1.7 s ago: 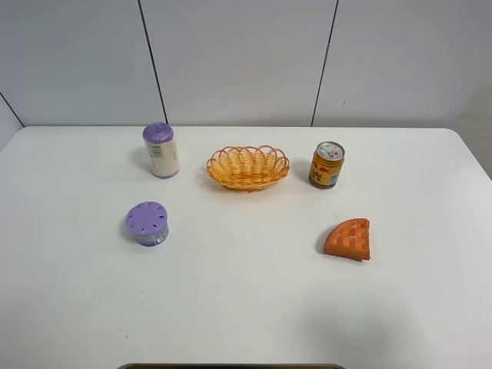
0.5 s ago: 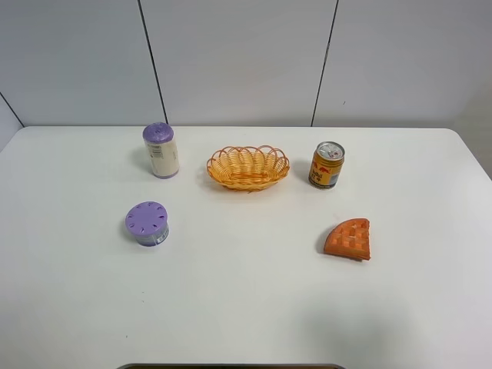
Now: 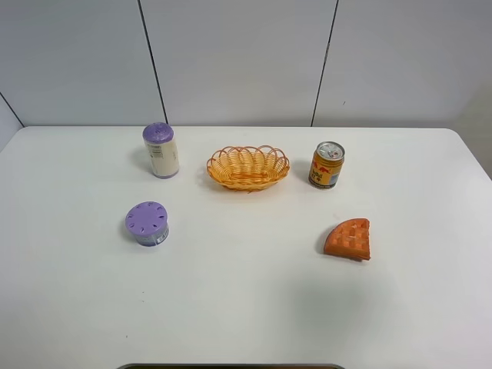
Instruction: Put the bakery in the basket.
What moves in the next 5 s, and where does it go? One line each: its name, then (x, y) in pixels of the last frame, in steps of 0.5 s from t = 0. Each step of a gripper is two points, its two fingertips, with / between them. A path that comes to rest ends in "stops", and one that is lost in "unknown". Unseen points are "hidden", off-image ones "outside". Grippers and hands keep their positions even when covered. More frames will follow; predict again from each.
black robot gripper: outside outside outside (384, 217)/(454, 228) (352, 220)/(414, 233) (327, 223)/(387, 236) (326, 229)/(385, 242) (324, 235)/(381, 247) (322, 235)/(377, 246) (322, 234)/(375, 244) (326, 235)/(372, 243)

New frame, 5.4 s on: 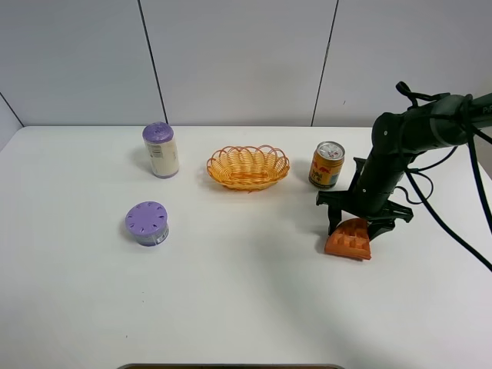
orange waffle wedge: (350, 239) (350, 238) (344, 214) (326, 162) (293, 123) (256, 145) (249, 161) (252, 166) stops
black robot gripper: (331, 235)/(368, 241) (331, 235)/(368, 241) (325, 212)/(363, 215) (306, 159)/(344, 161) (274, 120)/(311, 122) (239, 142)/(272, 142) (232, 154)/(264, 152) (228, 159)/(270, 154) (239, 127)/(288, 121) (318, 132)/(369, 128) (396, 136)/(451, 134)

